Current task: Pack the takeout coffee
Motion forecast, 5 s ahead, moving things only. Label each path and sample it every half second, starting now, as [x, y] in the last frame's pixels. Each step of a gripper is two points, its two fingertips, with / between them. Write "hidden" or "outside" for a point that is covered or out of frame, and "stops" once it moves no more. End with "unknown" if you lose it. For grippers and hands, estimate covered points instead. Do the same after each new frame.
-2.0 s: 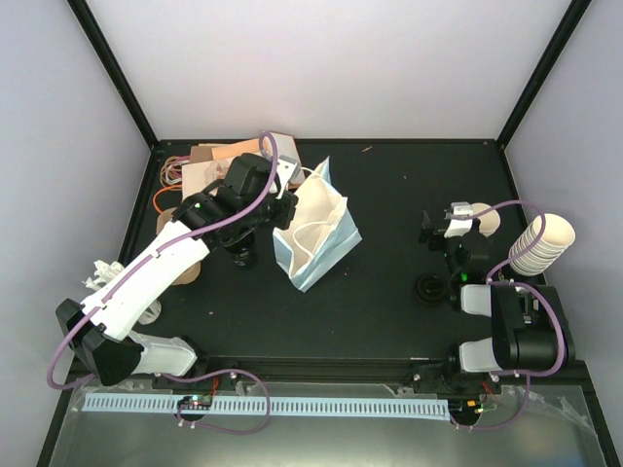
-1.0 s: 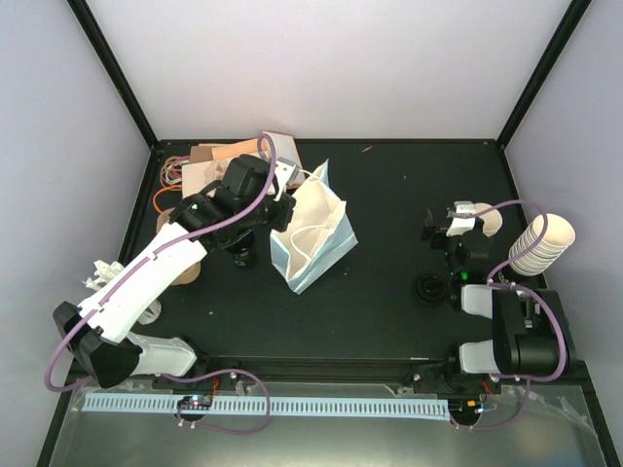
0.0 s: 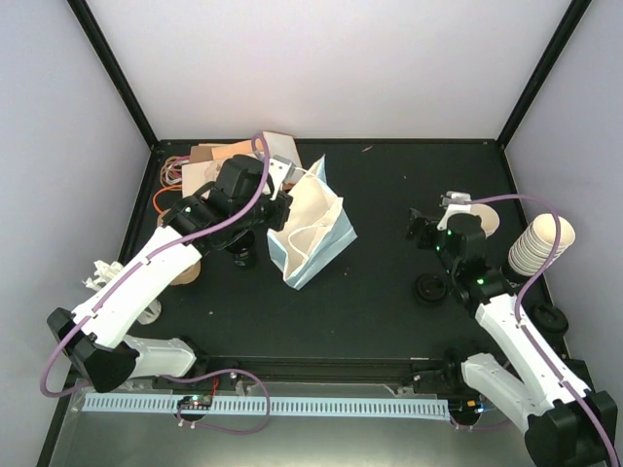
light blue paper bag: [311, 227] [317, 217] [329, 204] stops
left gripper: [290, 210]/[288, 214] [299, 199]/[297, 203] [316, 179]/[315, 182] [322, 171]/[319, 178] [313, 167]/[306, 191] [246, 186]/[242, 212] [210, 211]/[208, 233] [201, 209]/[182, 229] [197, 214]/[178, 232] [193, 218]/[177, 233] [188, 226]/[180, 232]
right gripper: [412, 208]/[407, 238] [407, 202]/[402, 230] [405, 210]/[401, 238] [405, 212]/[401, 240] [405, 212]/[401, 240] [402, 213]/[400, 240] [396, 221]/[397, 247] [394, 229]/[399, 256] stops

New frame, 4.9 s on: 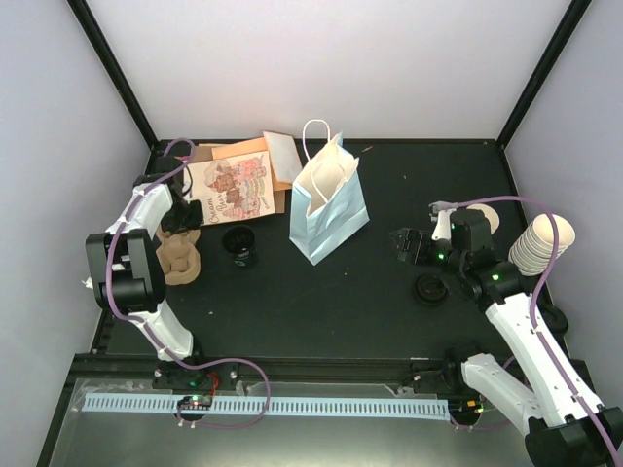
brown pulp cup carrier: [177, 247] [177, 247] [177, 247] [177, 247] [179, 248] [180, 248] [182, 248] [183, 247] [188, 248] [220, 263] [268, 301]
stack of brown pulp cup carriers: [178, 249] [178, 249] [178, 249] [178, 249] [180, 249] [181, 249] [184, 249] [188, 249] stops
left gripper: [189, 225]/[180, 233] [186, 227]/[181, 231] [185, 226]/[180, 230] [186, 229]/[181, 232] [184, 227]/[179, 231] [184, 227]/[179, 231] [188, 225]/[184, 229] [193, 224]/[189, 228] [201, 225]/[196, 229] [233, 250]/[228, 253] [280, 292]/[275, 294]

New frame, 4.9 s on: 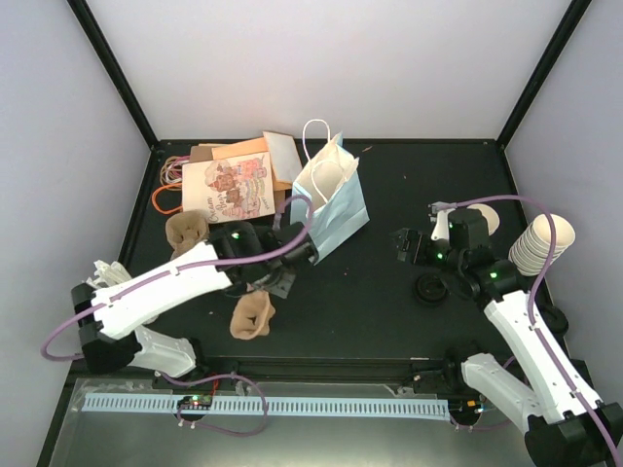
brown pulp cup carrier: [257, 301] [300, 302] [301, 303] [301, 303] [301, 303] [301, 303] [301, 303] [301, 303] [304, 306] [317, 314] [317, 314]
left gripper: [272, 290]/[267, 292] [303, 297]/[298, 299] [312, 300]/[307, 302] [336, 290]/[322, 310] [315, 289]/[303, 312] [313, 297]/[302, 320] [315, 301]/[304, 323] [317, 304]/[306, 325] [329, 309]/[318, 330] [344, 310]/[330, 333] [311, 273]/[302, 296]
right gripper: [392, 232]/[398, 260] [395, 233]/[400, 261] [396, 233]/[401, 262] [395, 233]/[401, 262] [393, 233]/[399, 261] [392, 232]/[398, 260] [392, 232]/[398, 260] [391, 232]/[397, 261] [391, 233]/[397, 261] [392, 233]/[397, 262] [377, 248]/[387, 274]

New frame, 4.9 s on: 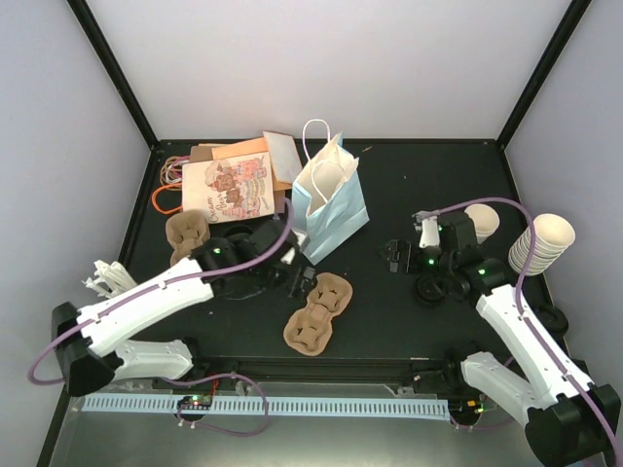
brown pulp cup carrier: [317, 314] [317, 314] [317, 314] [317, 314] [317, 314] [317, 314] [317, 314] [318, 313] [316, 303] [326, 284] [340, 263]
left gripper: [313, 274]/[305, 297] [292, 265]/[287, 291] [282, 260]/[279, 287] [276, 256]/[273, 285] [271, 254]/[269, 284] stops
right gripper: [381, 245]/[390, 271] [354, 267]/[368, 291] [337, 282]/[354, 303] [321, 302]/[337, 319] [309, 317]/[326, 334] [305, 317]/[323, 334] [308, 316]/[321, 328] [310, 315]/[318, 322] [310, 304]/[316, 311] [324, 287]/[330, 294] [339, 266]/[345, 272]

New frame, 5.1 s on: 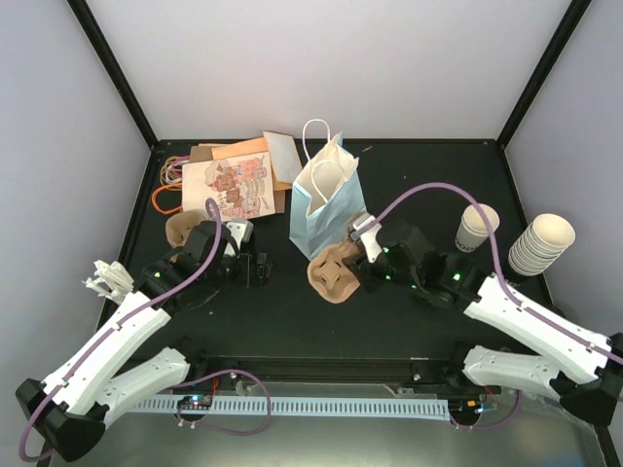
light blue paper bag: [329, 201] [329, 201] [329, 201] [329, 201] [329, 202] [329, 214] [333, 237] [336, 247] [338, 252] [340, 258] [341, 260]
brown pulp cup carrier: [345, 257] [379, 201] [373, 163] [367, 125] [360, 121] [352, 130] [349, 157] [348, 172] [347, 183] [347, 195] [347, 206]
left gripper: [269, 256]/[266, 285] [284, 236]/[279, 261] [291, 201]/[302, 221] [298, 166]/[325, 182] [325, 172]/[328, 176] [335, 187]/[336, 191] [340, 208]/[340, 212] [343, 220]/[344, 224] [346, 230]/[347, 234] [349, 240]/[350, 244] [350, 243]/[351, 247]
right gripper: [344, 260]/[349, 266] [378, 204]/[382, 209] [375, 163]/[378, 167] [371, 122]/[373, 126] [366, 118]/[367, 122] [359, 125]/[360, 129] [356, 152]/[357, 156] [354, 167]/[355, 171] [351, 178]/[352, 182] [349, 190]/[350, 194] [350, 200]/[351, 204]

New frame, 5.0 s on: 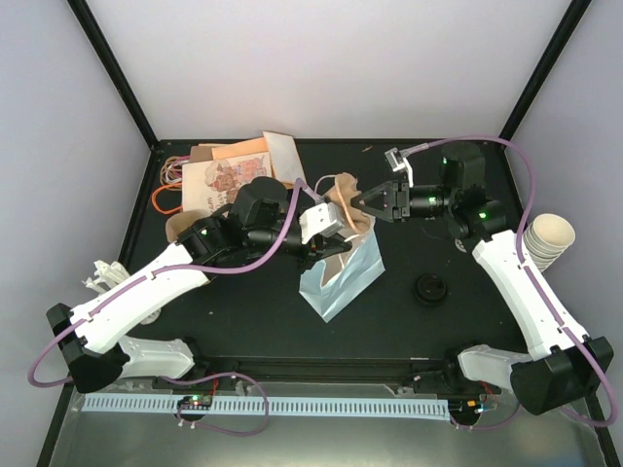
brown pulp cup carrier: [348, 206] [350, 213] [350, 216] [350, 218] [350, 222] [349, 224] [348, 228] [348, 230] stops
left gripper: [350, 243]/[351, 247] [352, 248]/[353, 252] [354, 252]/[355, 256] [355, 252]/[356, 256] [356, 253]/[357, 257] [353, 245]/[360, 263] [338, 235]/[348, 263] [316, 227]/[328, 256] [300, 215]/[316, 232] [310, 218]/[321, 230] [316, 222]/[321, 233]
right gripper: [350, 200]/[351, 204] [351, 207]/[352, 211] [352, 209]/[353, 213] [352, 211]/[353, 215] [353, 214]/[354, 218] [352, 216]/[353, 220] [353, 220]/[354, 224] stops

